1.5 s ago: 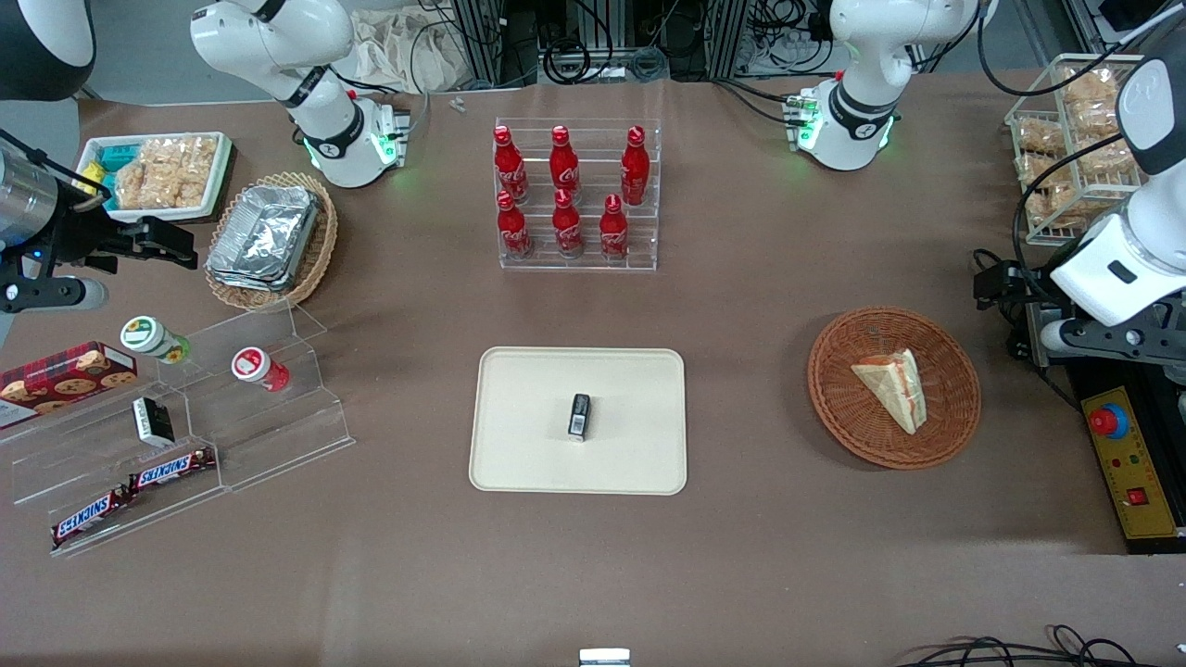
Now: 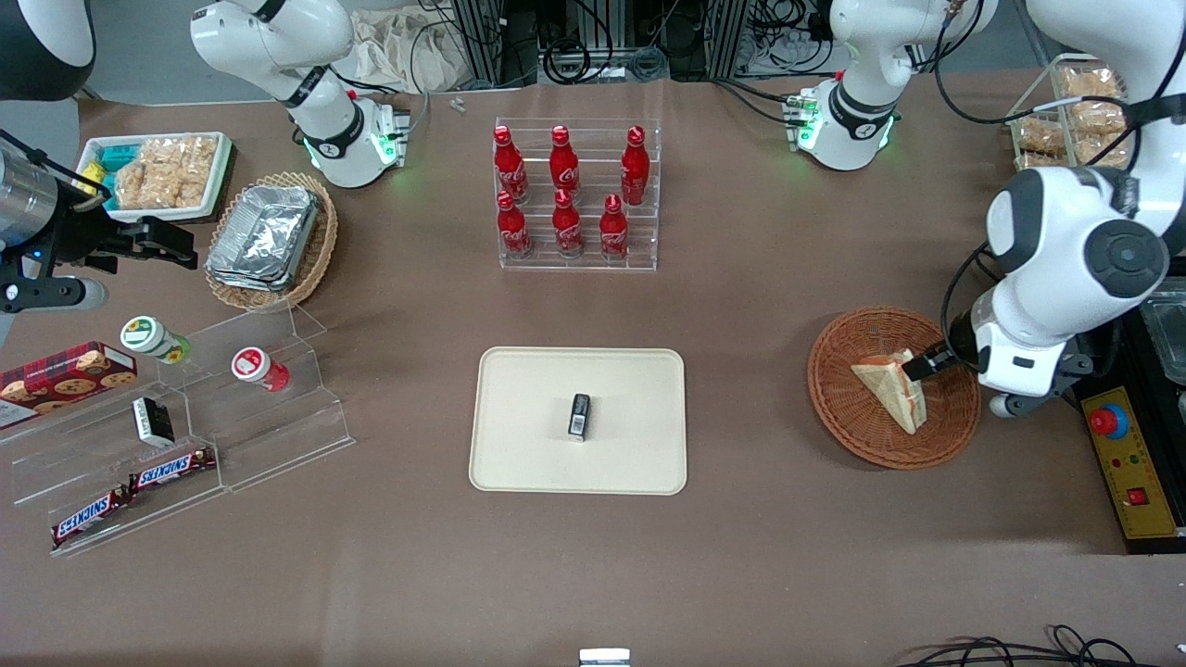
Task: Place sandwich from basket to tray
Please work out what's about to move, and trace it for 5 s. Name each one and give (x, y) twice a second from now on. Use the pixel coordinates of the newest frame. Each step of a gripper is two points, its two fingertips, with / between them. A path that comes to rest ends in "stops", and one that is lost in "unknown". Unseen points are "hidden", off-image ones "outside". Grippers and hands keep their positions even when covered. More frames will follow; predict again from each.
wrapped triangular sandwich: (895, 387) (895, 387) (895, 387) (896, 387) (932, 383) (952, 378) (896, 380) (745, 412) (665, 430) (650, 434) (647, 435)
gripper: (916, 378)/(963, 349) (896, 378)/(937, 349) (888, 384)/(927, 355) (890, 381)/(910, 366) (907, 385)/(916, 378) (974, 360)/(984, 353) (895, 360)/(908, 356) (739, 395)/(751, 394) (666, 414)/(677, 413) (652, 420)/(662, 419) (634, 424)/(674, 420)

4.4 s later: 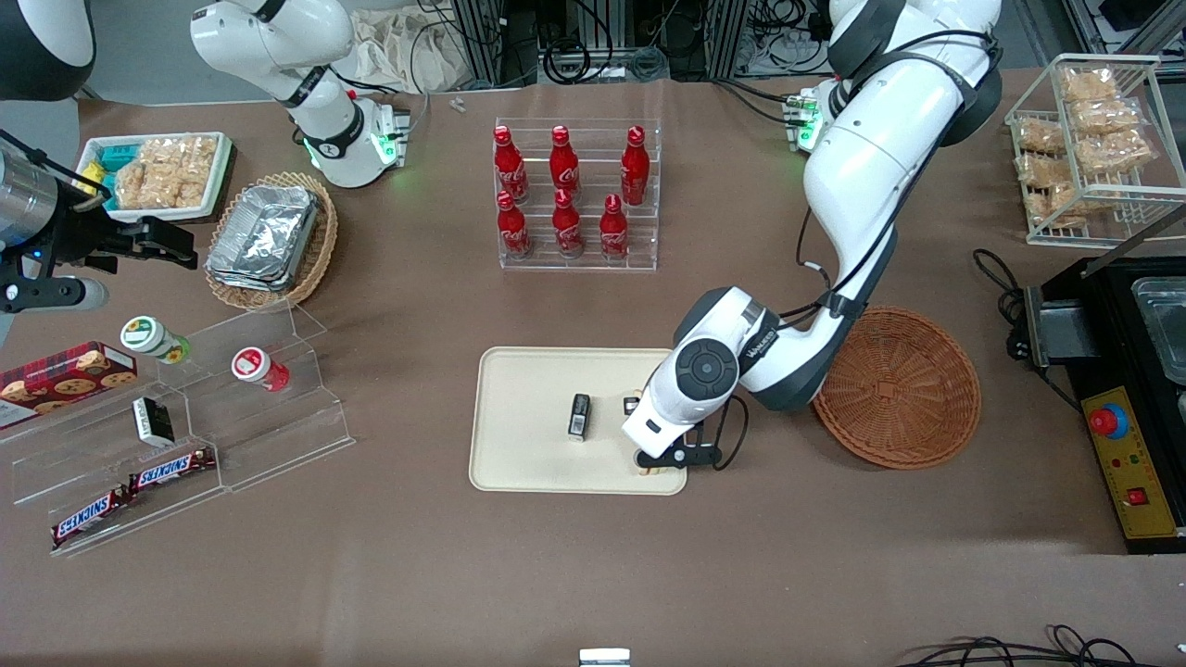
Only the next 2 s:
gripper: (653, 420)/(662, 419) (636, 423)/(672, 420) (628, 433)/(678, 424) (697, 457)/(752, 433) (868, 406)/(935, 392)

